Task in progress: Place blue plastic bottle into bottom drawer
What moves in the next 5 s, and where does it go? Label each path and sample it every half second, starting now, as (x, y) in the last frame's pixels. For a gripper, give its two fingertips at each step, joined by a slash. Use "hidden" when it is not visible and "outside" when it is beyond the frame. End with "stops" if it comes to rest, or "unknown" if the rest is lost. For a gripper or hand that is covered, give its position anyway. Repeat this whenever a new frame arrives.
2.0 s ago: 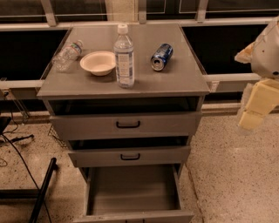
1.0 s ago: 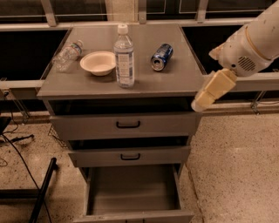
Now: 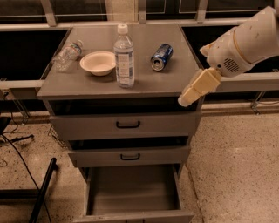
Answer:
robot gripper with yellow fingers: (182, 103)/(201, 51) (171, 97)/(192, 47) (160, 91)/(183, 44) (150, 87)/(174, 42) (142, 83)/(164, 42) (133, 84)/(154, 44) (126, 84)/(145, 46) (120, 82)/(140, 44) (115, 79)/(133, 43) (111, 77)/(127, 46) (110, 72)/(118, 55)

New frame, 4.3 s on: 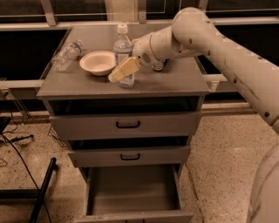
clear plastic bottle with blue label and white cap: (124, 58) (122, 58) (121, 58) (120, 57) (119, 52) (126, 48) (133, 44) (140, 65) (153, 78) (151, 85) (148, 107)
robot gripper with yellow fingers: (111, 79)/(130, 44) (110, 74)/(121, 52) (110, 71)/(117, 56) (110, 69)/(116, 55) (108, 64)/(115, 50) (114, 62)/(121, 46) (121, 60)/(128, 43) (126, 82)/(134, 63) (138, 94)/(145, 75) (137, 100)/(143, 81) (133, 120)/(139, 102)

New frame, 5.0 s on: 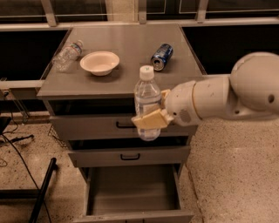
clear plastic bottle with blue label and white cap: (148, 107) (148, 131) (148, 140) (147, 142) (148, 143) (149, 146) (150, 152) (149, 155) (147, 165) (143, 175) (139, 183)
robot gripper with yellow fingers: (133, 120)/(139, 102) (133, 144)/(139, 126) (133, 153)/(139, 135) (133, 155)/(139, 137) (136, 156)/(140, 137) (138, 157)/(142, 140) (140, 161)/(143, 145) (139, 164)/(143, 149) (138, 174)/(141, 159) (135, 184)/(138, 169) (131, 193)/(135, 177)

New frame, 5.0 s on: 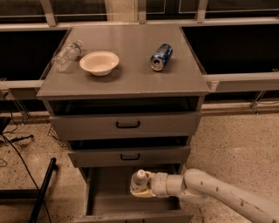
clear plastic bottle with blue label and white cap: (139, 183) (140, 182) (141, 182) (141, 181) (142, 183) (141, 185) (141, 186) (140, 187) (140, 189) stops
robot gripper with yellow fingers: (131, 193)/(135, 177) (132, 192)/(135, 177) (133, 191)/(136, 176) (134, 190)/(137, 176) (136, 192)/(138, 178) (137, 194)/(138, 181) (136, 196)/(137, 182) (135, 196)/(137, 183) (134, 197)/(136, 184) stops

